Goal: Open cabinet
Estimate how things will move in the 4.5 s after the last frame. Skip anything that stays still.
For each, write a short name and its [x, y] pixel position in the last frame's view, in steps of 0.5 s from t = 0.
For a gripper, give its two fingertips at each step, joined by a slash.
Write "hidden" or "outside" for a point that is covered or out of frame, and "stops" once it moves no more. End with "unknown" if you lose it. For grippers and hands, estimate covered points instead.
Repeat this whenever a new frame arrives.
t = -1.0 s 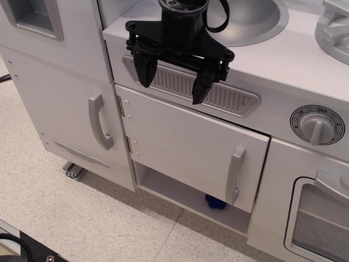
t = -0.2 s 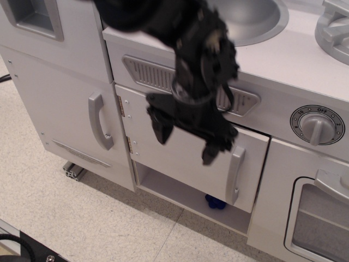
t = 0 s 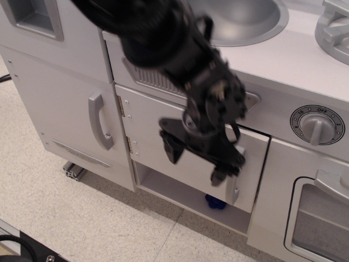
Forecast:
white cabinet door: [191, 148] [191, 148] [191, 148] [187, 154] [183, 160] [179, 166] [178, 168] [178, 168] [173, 171] [114, 190]
black robot gripper: [174, 163]/[214, 186] [203, 175]/[242, 196] [216, 171]/[255, 188] [196, 170]/[233, 188] [176, 169]/[210, 188] [156, 167]/[187, 188] [177, 129]/[214, 147] [204, 143]/[239, 165] [191, 153]/[221, 176] [136, 159]/[164, 181]

